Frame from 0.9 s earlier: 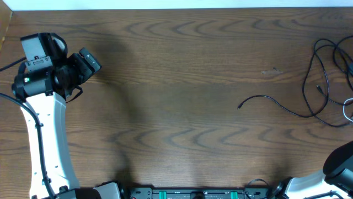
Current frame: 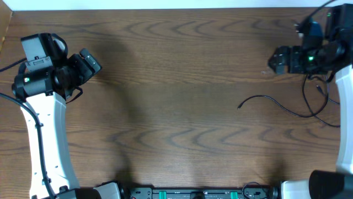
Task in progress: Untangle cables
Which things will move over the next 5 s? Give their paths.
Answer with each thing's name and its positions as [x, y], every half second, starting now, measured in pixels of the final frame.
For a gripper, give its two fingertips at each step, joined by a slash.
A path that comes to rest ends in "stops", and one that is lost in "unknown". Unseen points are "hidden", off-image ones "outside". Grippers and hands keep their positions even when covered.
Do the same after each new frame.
robot's left gripper: [74, 80]/[97, 62] [74, 80]/[97, 62] [74, 80]/[97, 62] [74, 80]/[97, 62] [74, 80]/[97, 62] [74, 80]/[97, 62] [68, 82]/[91, 63] [63, 75]/[88, 59] [79, 100]/[108, 93] [91, 115]/[119, 110] [90, 116]/[118, 111]
robot's right gripper: [267, 62]/[297, 63] [254, 52]/[284, 49] [261, 46]/[296, 34] [267, 96]/[303, 88] [258, 113]/[290, 106] stops

